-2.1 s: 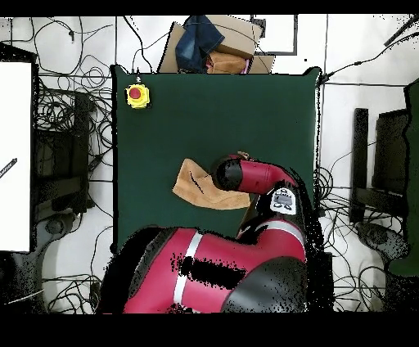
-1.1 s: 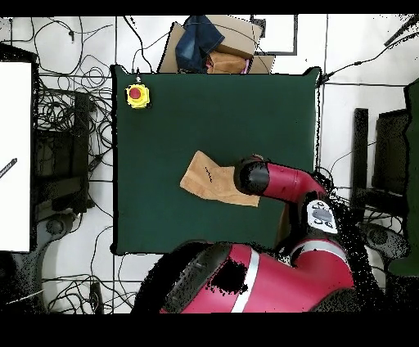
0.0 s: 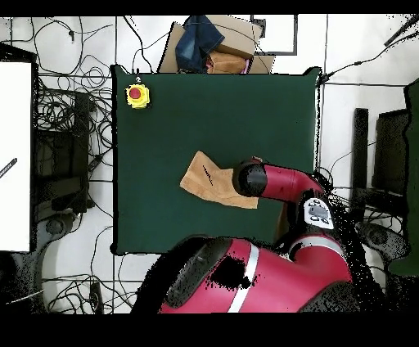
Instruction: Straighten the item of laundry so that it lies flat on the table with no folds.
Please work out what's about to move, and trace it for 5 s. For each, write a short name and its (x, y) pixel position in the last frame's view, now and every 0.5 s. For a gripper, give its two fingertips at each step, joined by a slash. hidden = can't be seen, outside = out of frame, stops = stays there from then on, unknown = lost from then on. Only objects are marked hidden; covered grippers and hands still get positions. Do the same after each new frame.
orange towel: (223, 182) (224, 178) (225, 172) (225, 171) (224, 172) (222, 177) (219, 181) (215, 185) (210, 186) (209, 187) (215, 188)
red robot arm's gripper: (239, 185)/(242, 177) (239, 177)/(242, 169) (236, 169)/(239, 161) (235, 168)/(239, 159) (234, 171)/(237, 163) (232, 181)/(235, 172) (228, 188)/(231, 180) (224, 192)/(227, 184) (209, 194)/(212, 185) (208, 194)/(211, 185) (215, 197)/(219, 188)

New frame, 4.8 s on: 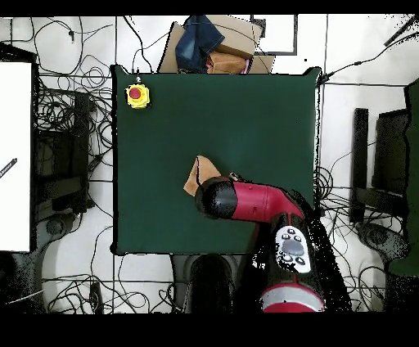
orange towel: (213, 187) (216, 189) (218, 190) (217, 188) (206, 187) (192, 184) (192, 184) (201, 184) (205, 185) (204, 186) (192, 186)
red robot arm's gripper: (214, 195)/(218, 187) (215, 198)/(219, 190) (216, 199)/(221, 191) (215, 196)/(219, 188) (201, 193)/(205, 184) (187, 190)/(190, 182) (190, 191)/(193, 182) (199, 194)/(204, 186) (202, 196)/(208, 189) (200, 198)/(205, 191) (180, 198)/(186, 191)

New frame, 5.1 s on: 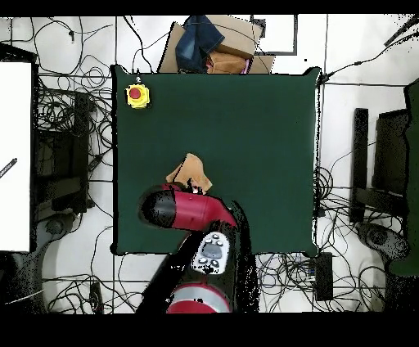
orange towel: (187, 186) (162, 185) (162, 184) (170, 185) (178, 193) (178, 204) (180, 201) (191, 197) (196, 197) (204, 197) (208, 194)
red robot arm's gripper: (173, 198)/(179, 191) (153, 197)/(158, 189) (155, 196)/(160, 189) (172, 195)/(177, 188) (174, 197)/(180, 190) (172, 199)/(179, 191) (174, 199)/(181, 191) (183, 198)/(190, 191) (189, 199)/(196, 192) (196, 199)/(202, 191) (199, 198)/(205, 190)

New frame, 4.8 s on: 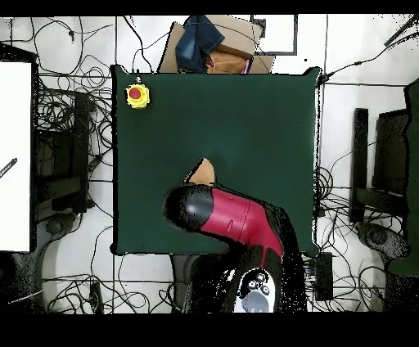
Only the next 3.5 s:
orange towel: (207, 196) (210, 192) (210, 192) (209, 192) (211, 192) (220, 191) (224, 189) (224, 189)

